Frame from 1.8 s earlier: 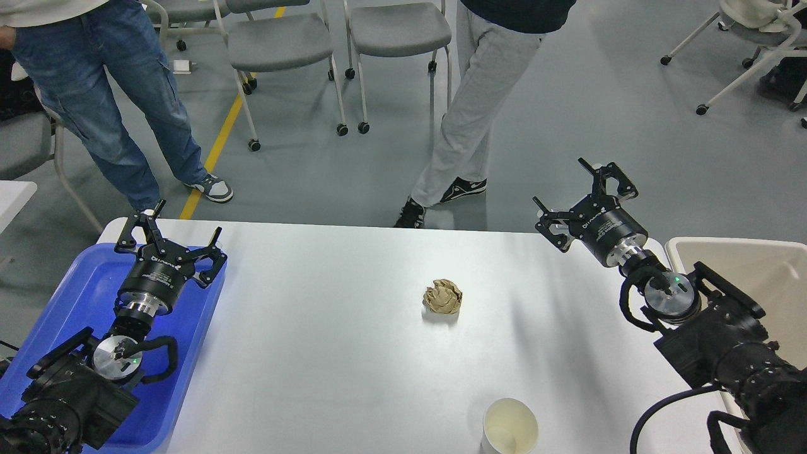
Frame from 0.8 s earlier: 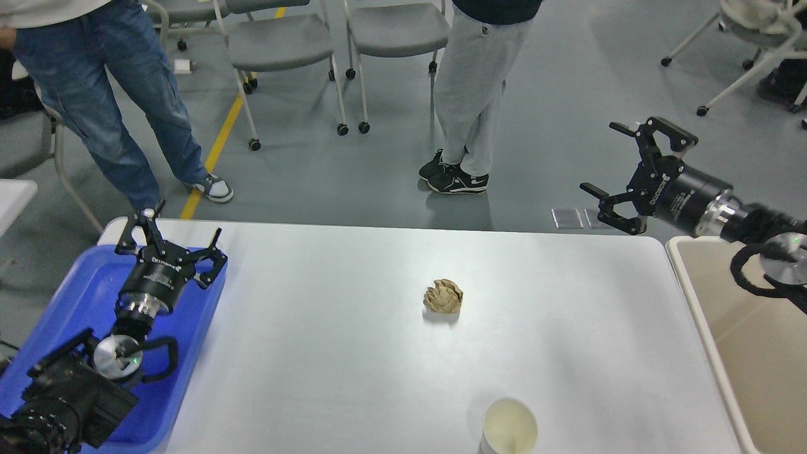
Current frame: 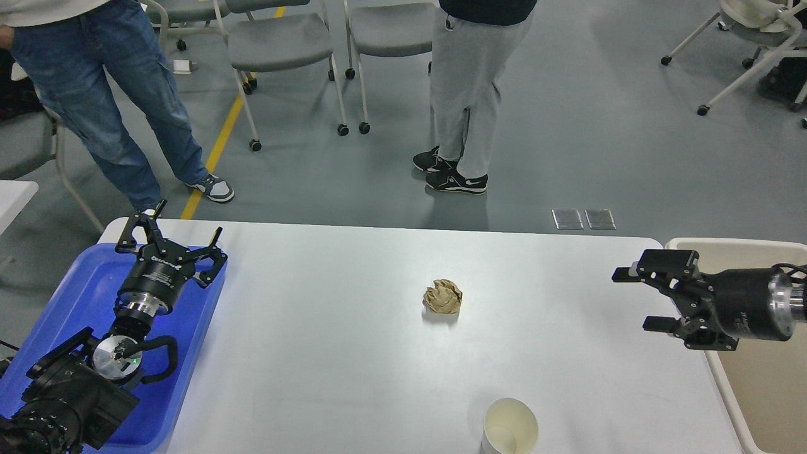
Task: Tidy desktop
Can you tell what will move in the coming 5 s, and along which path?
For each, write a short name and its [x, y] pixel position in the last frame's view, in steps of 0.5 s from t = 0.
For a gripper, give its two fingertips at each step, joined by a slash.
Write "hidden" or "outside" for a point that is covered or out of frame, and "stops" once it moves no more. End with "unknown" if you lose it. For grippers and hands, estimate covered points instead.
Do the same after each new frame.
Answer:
robot's right gripper: [612, 266]/[638, 310] [602, 280]/[634, 321] [546, 281]/[586, 317] [527, 304]/[577, 329] [522, 349]/[575, 364] [515, 389]/[569, 401] [510, 412]/[563, 424] [501, 429]/[550, 441] [503, 432]/[541, 440] [519, 429]/[521, 430] [519, 425]/[519, 425]

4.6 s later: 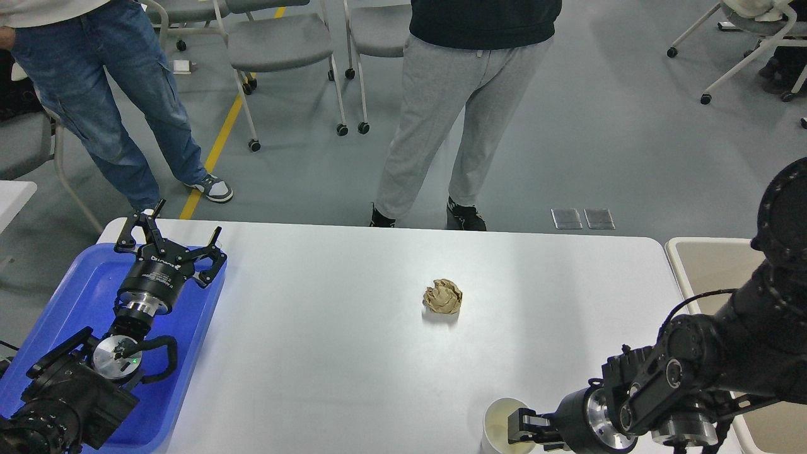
white paper cup: [509, 430] [505, 428] [535, 394] [621, 326] [684, 253] [737, 210] [781, 206] hidden hidden [789, 301] hidden
robot's right gripper: [519, 429]/[519, 429] [518, 420]/[518, 420] [544, 390]/[544, 390] [642, 314]/[642, 314] [703, 251]/[703, 251] [769, 196]/[769, 196] outside outside outside outside/[790, 334] outside/[800, 353]

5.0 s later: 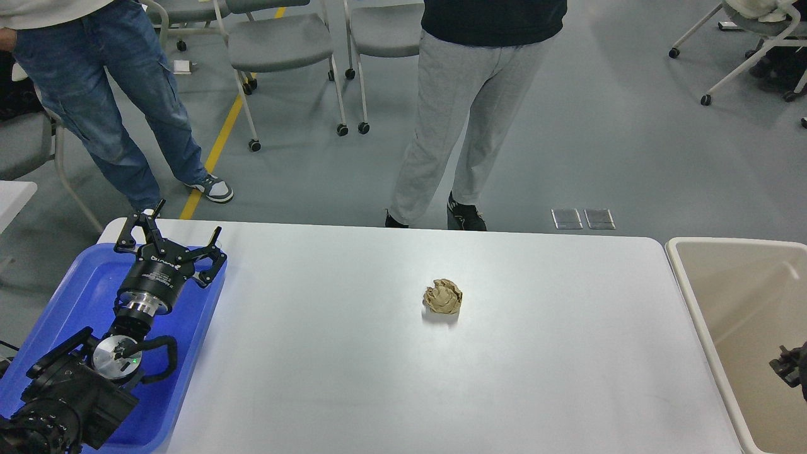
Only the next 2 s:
robot's right gripper: outside/[800, 353] outside/[787, 337] [771, 181]/[719, 217] [618, 89]/[567, 127] [531, 130]/[484, 163]

